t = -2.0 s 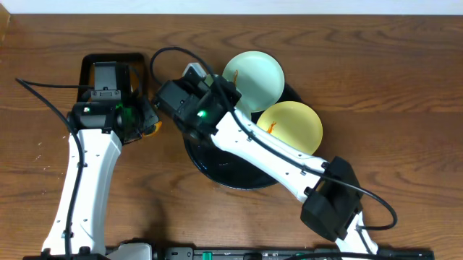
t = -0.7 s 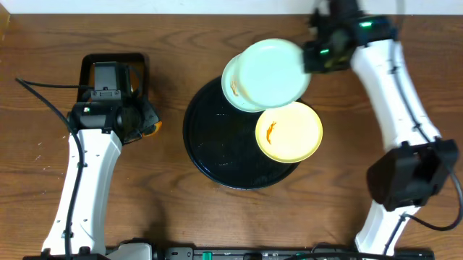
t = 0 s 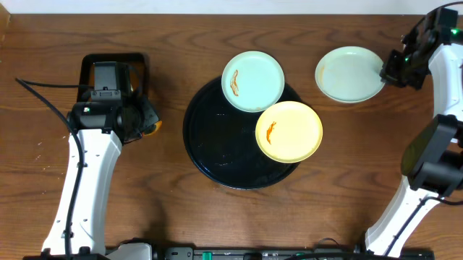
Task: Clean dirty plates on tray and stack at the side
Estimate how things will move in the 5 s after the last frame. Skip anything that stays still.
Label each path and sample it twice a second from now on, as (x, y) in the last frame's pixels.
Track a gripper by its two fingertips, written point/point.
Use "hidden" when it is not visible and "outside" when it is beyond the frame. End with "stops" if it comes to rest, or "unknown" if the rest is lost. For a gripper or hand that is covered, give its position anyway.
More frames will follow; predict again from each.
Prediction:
pale green plate: (350, 74) (345, 89) stops
mint green plate with sauce: (252, 82) (252, 82) (252, 82) (248, 84) (225, 98) (211, 112) (215, 118) (217, 127) stops
orange sponge: (148, 123) (148, 123) (148, 123) (148, 123) (148, 123) (148, 122) (148, 117) (143, 91) (118, 104) stops
robot's left gripper: (144, 118)/(145, 118) (144, 118)/(145, 118) (144, 118)/(145, 118) (144, 119)/(145, 118) (144, 119)/(145, 118) (143, 117)/(145, 116) (143, 113)/(144, 113) (137, 89)/(139, 88) (115, 103)/(116, 103) (113, 102)/(114, 102) (117, 110)/(118, 109)
robot's right gripper: (383, 80)/(383, 80) (338, 76)/(357, 83) (270, 78)/(293, 77) (270, 89)/(281, 89) (251, 106)/(256, 106) (238, 122)/(239, 122) (246, 122)/(246, 122) stops

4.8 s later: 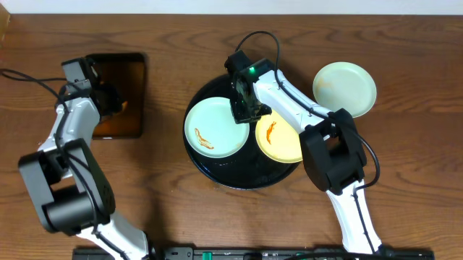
orange sponge: (116, 102) (119, 110) (95, 77) (130, 84) (187, 115) (208, 124) (212, 130) (200, 134) (205, 121) (196, 124) (188, 127)
robot's left gripper: (112, 101)/(113, 100) (115, 109)/(116, 108) (85, 73)/(86, 72) (130, 86)/(131, 85) (189, 120)/(190, 119) (208, 121)/(209, 120) (210, 132)/(211, 132) (191, 135)/(192, 134) (209, 122)/(210, 122) (202, 138)/(203, 138) (176, 125)/(177, 124)

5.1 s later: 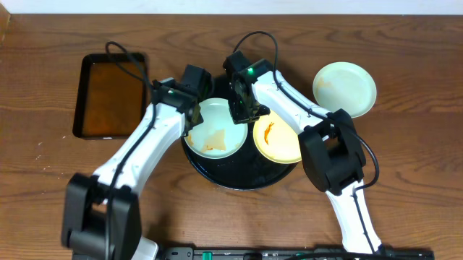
mint green plate with sauce: (215, 129) (215, 127) (223, 117) (247, 99) (255, 107) (252, 110) (252, 110) (253, 110) (255, 109) (248, 108) (255, 98)
yellow plate with sauce: (287, 133) (286, 134) (285, 140) (286, 141) (281, 143) (281, 144) (281, 144) (281, 142) (281, 144) (268, 147) (264, 148)
robot's right gripper: (245, 121)/(245, 121) (245, 117)/(248, 116) (248, 113)/(248, 113) (276, 75)/(276, 75) (273, 75)/(279, 73) (265, 100)/(292, 99) (261, 110)/(286, 110) (263, 110)/(285, 111) (269, 105)/(286, 106) (275, 105)/(275, 105) (286, 98)/(286, 98)

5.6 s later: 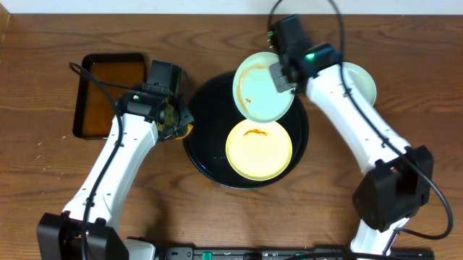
mint green plate with sauce: (264, 87) hidden hidden (257, 74) (251, 87) (243, 94) (239, 90) (238, 89) (237, 92) stops
orange sponge: (182, 125) (182, 125) (182, 125) (182, 125) (186, 118) (199, 102) (211, 89) (217, 85) (221, 85) (223, 86) (213, 81)
robot's left gripper: (176, 123)/(177, 122) (176, 123)/(177, 122) (176, 123)/(177, 123) (176, 123)/(177, 123) (177, 121)/(178, 121) (194, 94)/(195, 93) (210, 94)/(211, 93) (213, 91)/(215, 90) (225, 89)/(226, 89) (223, 93)/(224, 93) (208, 79)/(210, 79)
robot's right gripper: (292, 71)/(292, 71) (283, 64)/(283, 64) (284, 47)/(284, 47) (276, 50)/(276, 50) (277, 70)/(277, 70) (269, 87)/(269, 87) (268, 82)/(268, 82) (266, 93)/(266, 93) (266, 96)/(266, 96) stops

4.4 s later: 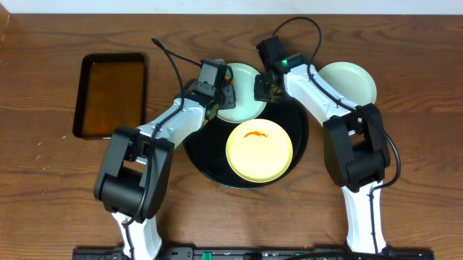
mint green plate with sauce: (237, 92) (236, 92) (235, 93) (234, 94) (234, 94) (233, 94) (247, 90) (261, 85) (272, 75) (279, 77) (290, 89)
orange sponge: (226, 87) (213, 82) (215, 79) (224, 83) hidden hidden hidden hidden hidden hidden hidden
robot's left gripper: (224, 93)/(225, 93) (209, 83)/(210, 82) (206, 67)/(207, 66) (219, 84)/(220, 84) (207, 84)/(208, 84) (178, 59)/(180, 59) (166, 105)/(167, 105) (180, 108)/(181, 108) stops
robot's right gripper: (266, 96)/(266, 96) (265, 96)/(265, 96) (264, 96)/(264, 96) (264, 96)/(264, 96) (264, 96)/(264, 96) (263, 96)/(263, 96) (279, 78)/(279, 78) (282, 69)/(282, 69) (288, 51)/(288, 51) (291, 50)/(291, 50) (332, 65)/(332, 65)

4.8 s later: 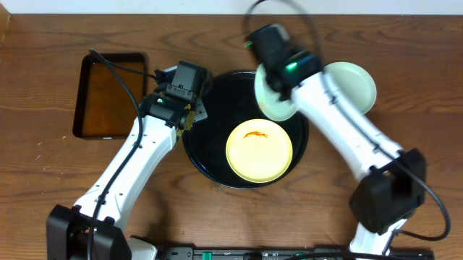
mint green plate with sauce: (280, 90) (306, 89) (332, 89) (348, 89) stops
yellow plate with sauce: (259, 150) (259, 150) (259, 150) (259, 150) (259, 150) (259, 150) (246, 121) (242, 115) (242, 116) (242, 116) (232, 122)
robot's right gripper: (300, 63)/(300, 63) (386, 69)/(386, 69) (359, 77)/(374, 81) (287, 107)/(320, 110) (278, 132)/(293, 135) (283, 144)/(294, 147) (273, 113)/(273, 113) (264, 116)/(295, 117) (239, 130)/(264, 140) (241, 137)/(260, 148) (246, 142)/(255, 148)

